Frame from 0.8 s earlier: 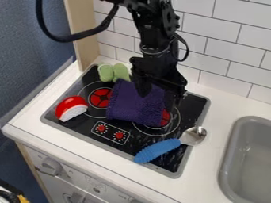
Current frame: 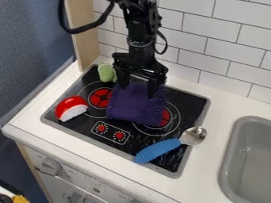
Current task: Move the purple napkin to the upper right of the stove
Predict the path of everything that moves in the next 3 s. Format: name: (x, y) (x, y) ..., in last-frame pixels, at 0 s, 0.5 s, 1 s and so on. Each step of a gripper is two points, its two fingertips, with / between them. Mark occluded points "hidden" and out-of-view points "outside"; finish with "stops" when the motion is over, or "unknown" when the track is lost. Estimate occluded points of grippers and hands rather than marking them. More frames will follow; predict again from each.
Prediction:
purple napkin: (137, 103) (140, 102) (142, 102) (159, 103) (176, 104) (185, 105) (186, 107)
spoon with blue handle: (170, 145) (170, 145) (170, 145) (170, 145) (171, 146) (172, 148) (173, 150)
black robot gripper: (124, 88)/(151, 97) (129, 92)/(156, 101) (134, 96)/(161, 105) (152, 99)/(177, 109) (170, 99)/(196, 111) (180, 100)/(206, 112) (179, 93)/(207, 104)

